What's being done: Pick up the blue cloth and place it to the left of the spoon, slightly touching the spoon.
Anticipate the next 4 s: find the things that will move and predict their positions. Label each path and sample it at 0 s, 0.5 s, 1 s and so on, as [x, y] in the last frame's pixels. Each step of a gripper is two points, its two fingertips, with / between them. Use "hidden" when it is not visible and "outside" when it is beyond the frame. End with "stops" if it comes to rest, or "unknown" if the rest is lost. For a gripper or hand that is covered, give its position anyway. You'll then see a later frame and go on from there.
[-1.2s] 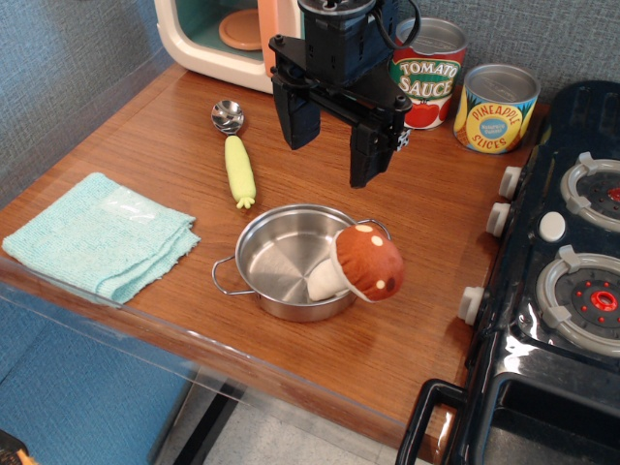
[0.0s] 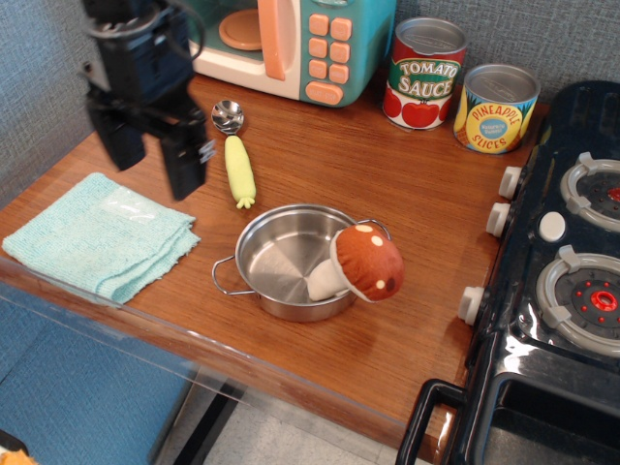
light blue cloth: [102, 237] [102, 237] [103, 237] [105, 222] [113, 175] [140, 132] [158, 123] [173, 121] [184, 119]
black robot gripper: [127, 166]/[185, 196] [86, 201]/[144, 228] [45, 237]/[103, 259] [34, 232]/[92, 253] [49, 187]/[108, 198] [82, 145]/[137, 153] [103, 132]/[155, 142] [136, 111]/[187, 124] [163, 92]/[213, 108]

